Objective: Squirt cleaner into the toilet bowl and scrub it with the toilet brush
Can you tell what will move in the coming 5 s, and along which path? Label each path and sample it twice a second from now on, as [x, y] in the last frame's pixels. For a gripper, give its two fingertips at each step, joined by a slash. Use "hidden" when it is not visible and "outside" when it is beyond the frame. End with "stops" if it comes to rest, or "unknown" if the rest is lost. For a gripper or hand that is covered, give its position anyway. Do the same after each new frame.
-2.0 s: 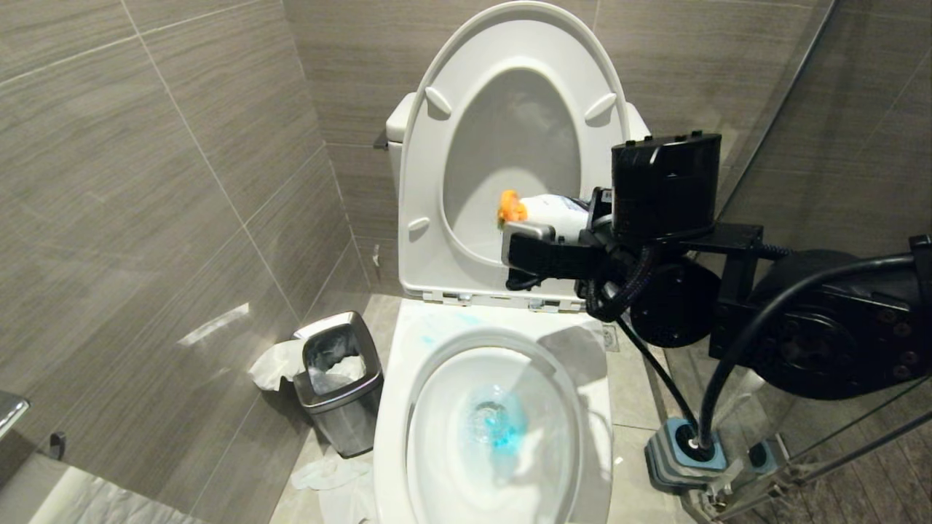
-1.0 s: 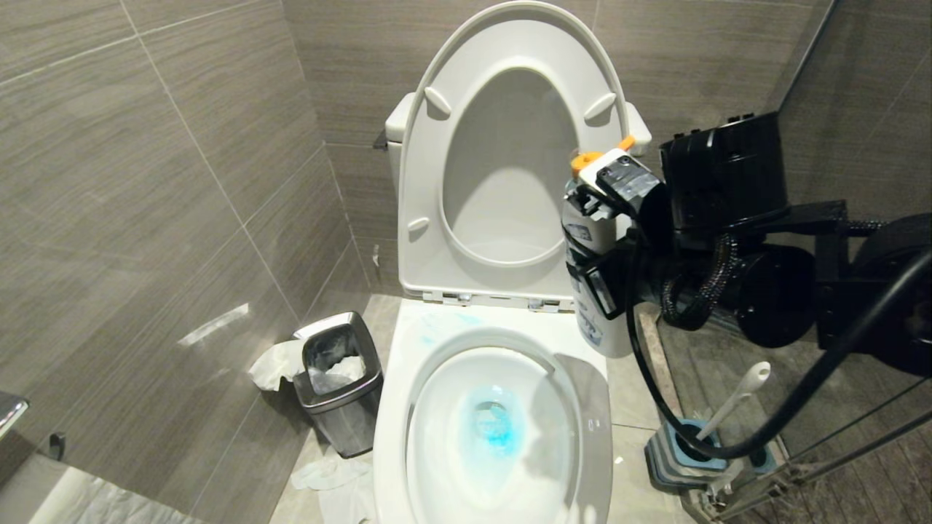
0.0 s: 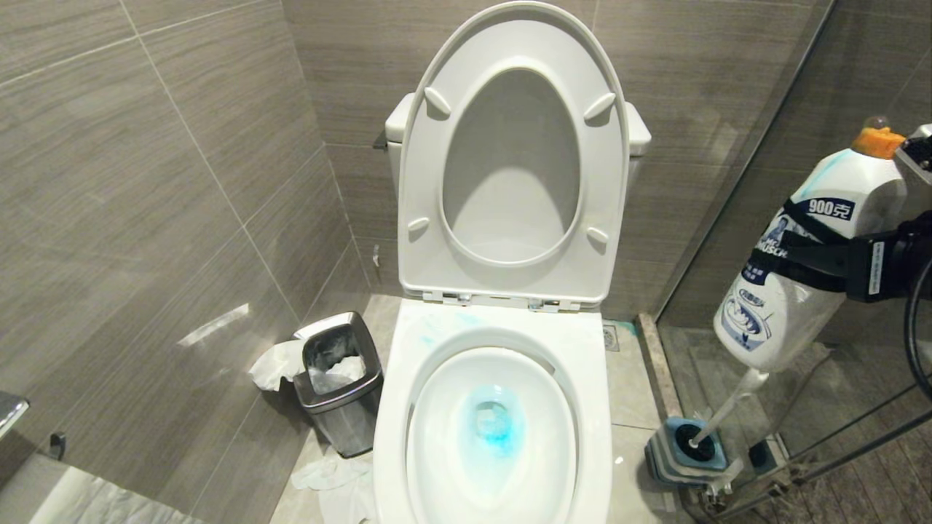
white toilet cleaner bottle with orange cap: [805, 250] [787, 253] [770, 257] [759, 267] [749, 257] [735, 249] [726, 246] [716, 241] [704, 235] [691, 238] [676, 249]
toilet brush with white handle and dark bristles: [717, 419] [717, 419] [717, 419] [724, 412] [738, 398] [755, 386] [773, 376] [796, 365] [815, 360] [823, 358] [823, 358]
robot's right gripper: [791, 248]/[829, 242] [795, 260]/[830, 255] [761, 253]/[793, 249] [749, 271]/[778, 267] [739, 250]/[767, 244] [726, 253]/[753, 247] [717, 249]/[743, 243] [708, 245]/[733, 238] [699, 224]/[724, 217] [680, 228]/[703, 221] [666, 232]/[688, 227]

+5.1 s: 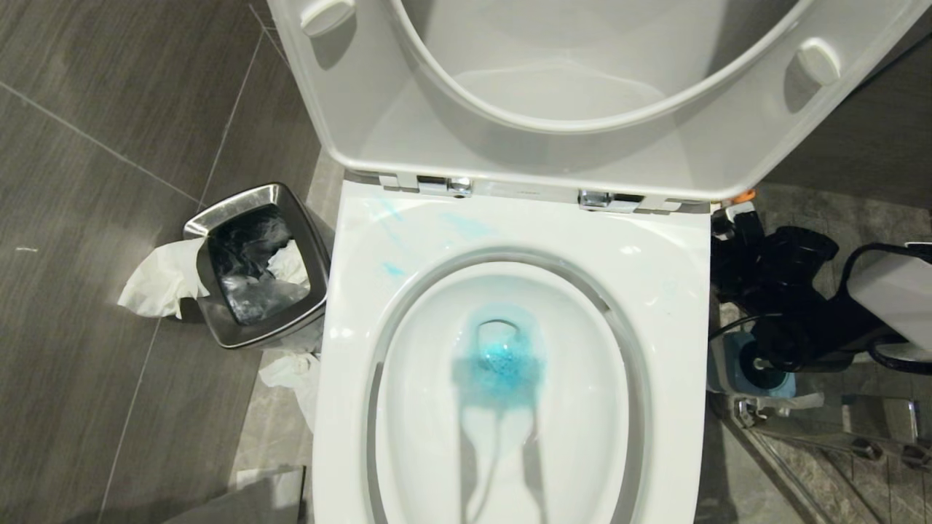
white toilet cleaner bottle with orange cap: [674, 250] [669, 249] [666, 247] [654, 249] hidden hidden hidden hidden hidden hidden hidden
robot's right gripper: [664, 234]/[686, 228] [664, 228]/[686, 224] [661, 224]/[683, 220] [643, 232]/[665, 228] [633, 237]/[654, 233] [625, 239]/[650, 232] [620, 237]/[659, 227] [616, 243]/[660, 232] [611, 247]/[656, 237] [612, 256]/[658, 245] [631, 268]/[682, 258]

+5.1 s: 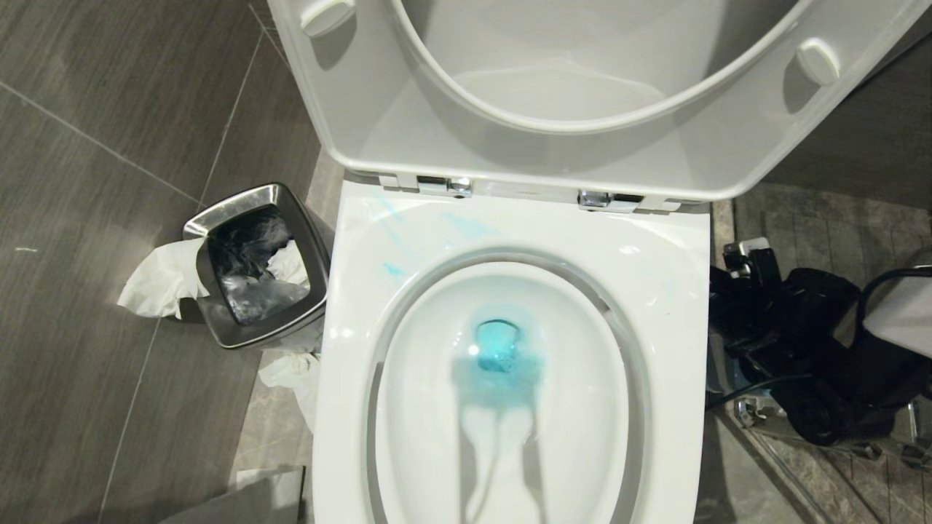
robot's right gripper: [643, 273]/[697, 265] [724, 279]/[771, 275] [853, 265]/[855, 265] outside outside outside outside outside outside outside [923, 481]/[924, 480]

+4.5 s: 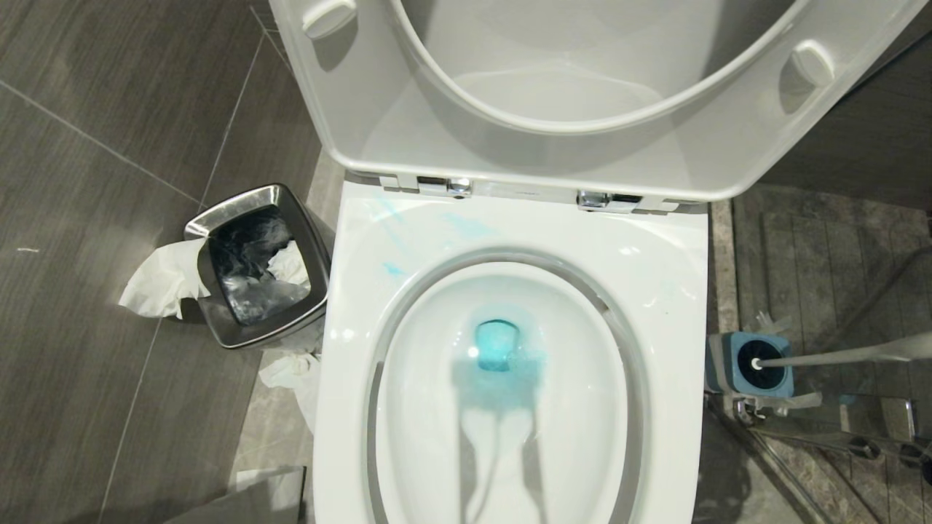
robot's right gripper: outside [922, 481]/[924, 480] [915, 498]/[916, 497] [911, 504]/[913, 504] [915, 516]/[917, 516] [898, 518]/[900, 518] [871, 497]/[921, 503] [854, 474]/[931, 482] [841, 440]/[927, 446] [829, 390]/[916, 395] [816, 359]/[899, 363]

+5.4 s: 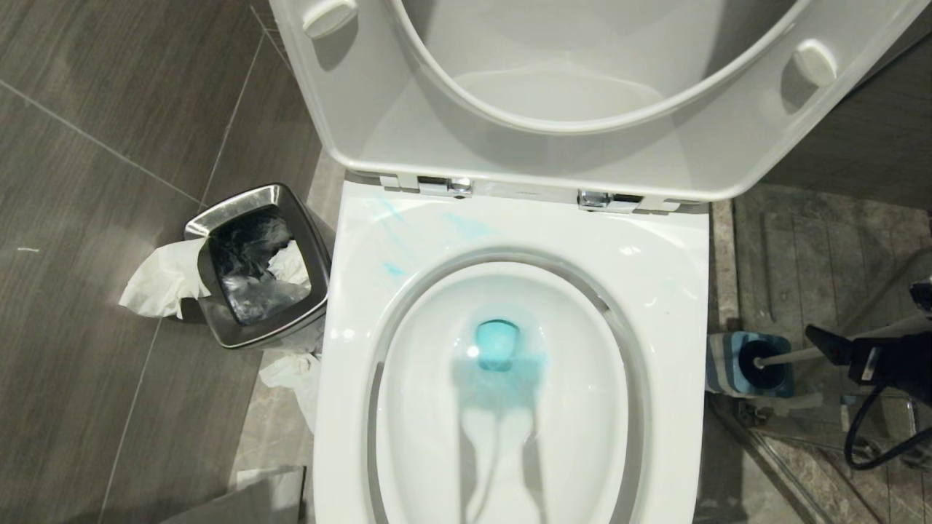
toilet brush with white handle and dark bristles: [824, 349] [824, 343] [827, 341] [838, 337] [858, 333] [876, 333] [893, 353] [913, 340] [919, 322] [916, 332] [911, 336]
robot's right gripper: [812, 334]/[894, 336] [810, 315]/[891, 316] [840, 312]/[875, 313] [858, 323]/[871, 323] [894, 309]/[909, 309] outside outside outside outside outside outside

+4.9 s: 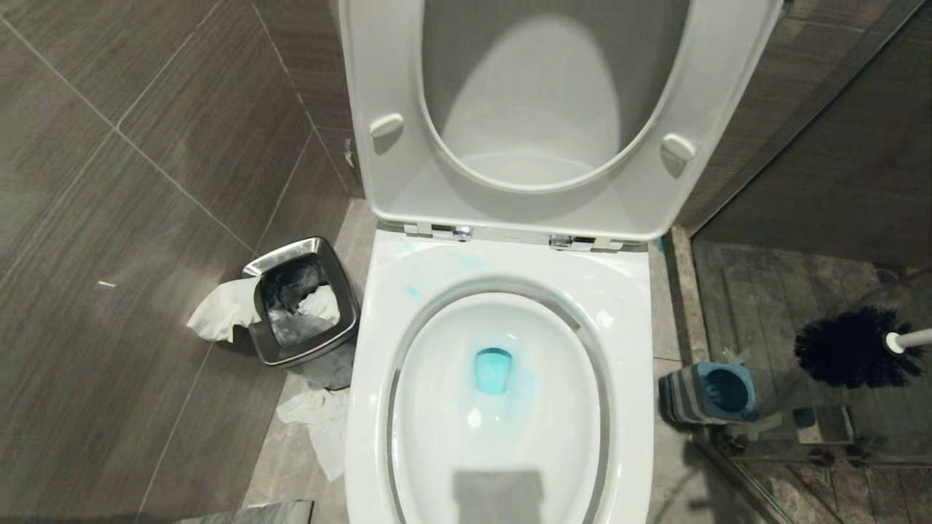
toilet brush with white handle and dark bristles: [912, 338] [908, 328] [900, 315] [843, 261] [708, 195] [617, 229] [548, 300] [499, 361] [502, 328] [499, 315] [494, 346]
robot's right gripper: outside outside outside outside [713, 160]/[728, 160] [570, 226]/[584, 225] [520, 286]/[531, 285] [501, 316]/[510, 315] [490, 310]/[500, 310] [499, 276]/[510, 276] [488, 311]/[498, 310]

